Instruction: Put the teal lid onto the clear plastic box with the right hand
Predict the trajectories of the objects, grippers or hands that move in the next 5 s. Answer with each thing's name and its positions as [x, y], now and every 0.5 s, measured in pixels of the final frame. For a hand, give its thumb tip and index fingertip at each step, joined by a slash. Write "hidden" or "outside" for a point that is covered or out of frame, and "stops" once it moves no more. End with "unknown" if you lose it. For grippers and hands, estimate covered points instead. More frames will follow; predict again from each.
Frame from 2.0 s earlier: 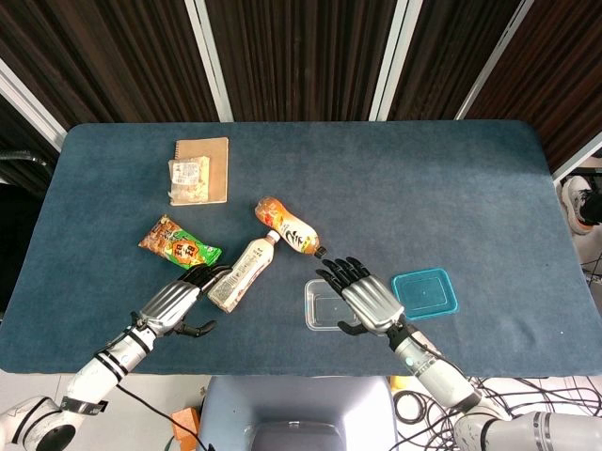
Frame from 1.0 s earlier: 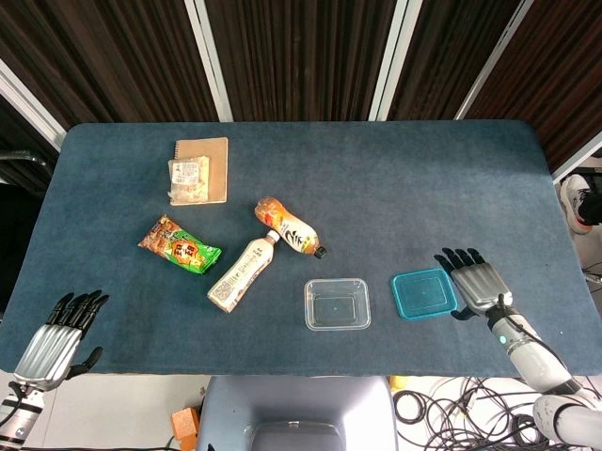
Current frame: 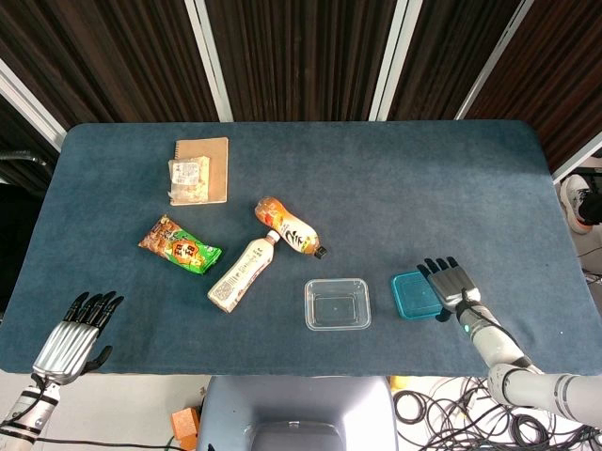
teal lid: [424, 293] [425, 292] [425, 293] [423, 291] [422, 278] [392, 278] [343, 298] [343, 301] [339, 302] [336, 306] [335, 309]
left robot hand: [111, 347]/[123, 297] [108, 348]/[121, 298] [107, 349]/[120, 299] [105, 349]/[118, 299] [104, 349]/[118, 299] [104, 341]/[119, 293] [99, 340]/[112, 291] [96, 342]/[110, 293] [95, 342]/[108, 293] stops
right robot hand: [436, 318]/[418, 266] [434, 318]/[416, 266] [433, 318]/[416, 267] [431, 316]/[414, 265] [426, 305]/[413, 251] [393, 308]/[383, 248] [349, 326]/[337, 268] [347, 330]/[337, 272] [345, 330]/[335, 273] [343, 332]/[332, 276] [343, 336]/[331, 280]

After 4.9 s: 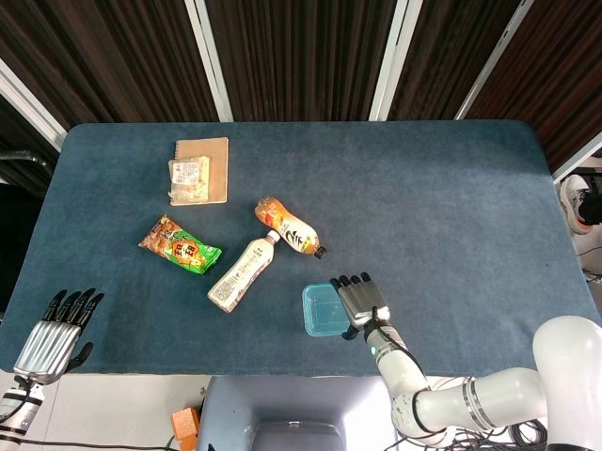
right robot hand: [342, 335]/[331, 280] [343, 338]/[329, 280] [348, 337]/[329, 278] [354, 328]/[341, 295] [355, 319]/[343, 296] [355, 315]/[343, 297] [340, 313]/[326, 294] [328, 312]/[315, 296] [328, 314]/[316, 298] [328, 315]/[318, 301] [334, 327]/[322, 313]

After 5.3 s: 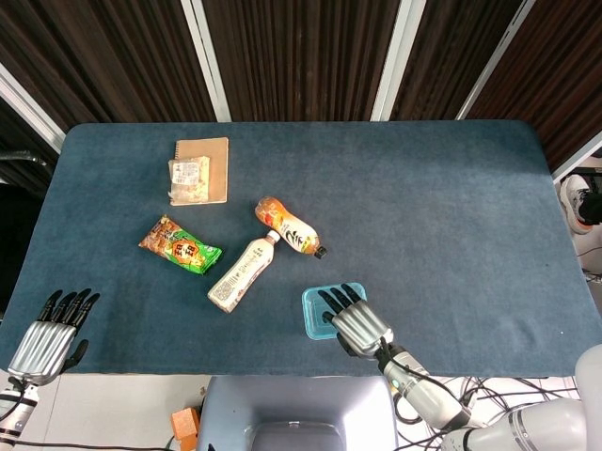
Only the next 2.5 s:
left robot hand: [87, 340]/[99, 294] [86, 341]/[98, 294] [86, 341]/[99, 295] [82, 340]/[95, 294] [78, 338]/[90, 292] [80, 345]/[81, 295]
right robot hand: [338, 334]/[325, 320] [338, 338]/[323, 325] [337, 338]/[323, 326] [338, 334]/[323, 319] [340, 330]/[323, 311] [454, 330]/[447, 276]

